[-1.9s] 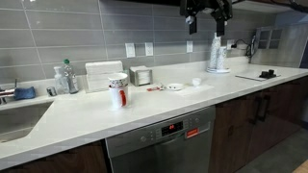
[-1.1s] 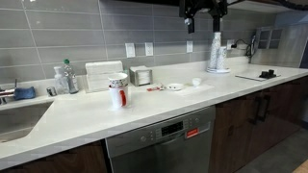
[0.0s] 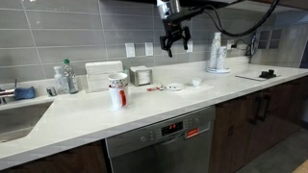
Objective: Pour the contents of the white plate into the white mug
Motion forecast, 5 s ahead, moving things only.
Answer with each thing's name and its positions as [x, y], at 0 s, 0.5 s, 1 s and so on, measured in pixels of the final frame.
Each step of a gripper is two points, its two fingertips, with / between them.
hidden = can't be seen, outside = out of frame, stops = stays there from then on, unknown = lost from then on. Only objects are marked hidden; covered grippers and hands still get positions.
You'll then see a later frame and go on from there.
gripper: [186, 49]/[172, 56] [181, 57]/[168, 65] [180, 57]/[168, 64] [177, 64]/[166, 71] [175, 74]/[164, 81] [173, 77]/[163, 85] [174, 76]/[164, 85] [174, 79]/[165, 88] [174, 80]/[167, 90] [171, 84]/[168, 89] [170, 85]/[168, 88]

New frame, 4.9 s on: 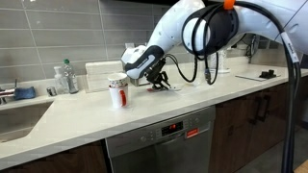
small white plate: [174, 87] [173, 87] [172, 86] [173, 85] [175, 80] [177, 74] [182, 74] [189, 74] [191, 71] stops
small dark food pieces: [174, 87] hidden hidden hidden hidden hidden hidden [187, 71] [197, 72] [200, 78] [202, 84]
gripper: [170, 85]/[168, 88] [170, 85]/[168, 89] [169, 87]/[169, 88] [168, 86]/[168, 87] [166, 78]/[165, 79] [171, 71]/[170, 72] [176, 72]/[175, 72] [182, 71]/[181, 71] [186, 66]/[185, 67] stops

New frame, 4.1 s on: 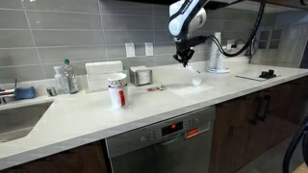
small dark food pieces: [198, 72] [201, 78] [203, 85] stops

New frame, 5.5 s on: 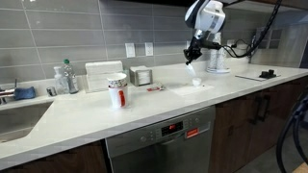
small white plate: [191, 70] [192, 69] [192, 67] [194, 66] [193, 68] [188, 74] [186, 78] [184, 78] [182, 81] [178, 83] [177, 86]
gripper: [188, 65]/[187, 65] [190, 64]/[189, 64] [191, 62]/[190, 62] [194, 61]/[193, 60] [191, 63]/[190, 63] [183, 70]/[182, 70] [179, 74]/[178, 75] [177, 75]/[176, 76] [179, 78]/[178, 79] [174, 82]/[173, 82] [172, 85]/[171, 86]

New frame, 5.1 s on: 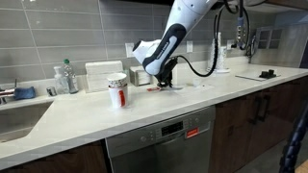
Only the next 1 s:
gripper: [172, 86]/[171, 86] [172, 84]/[169, 88] [172, 71]/[165, 81]

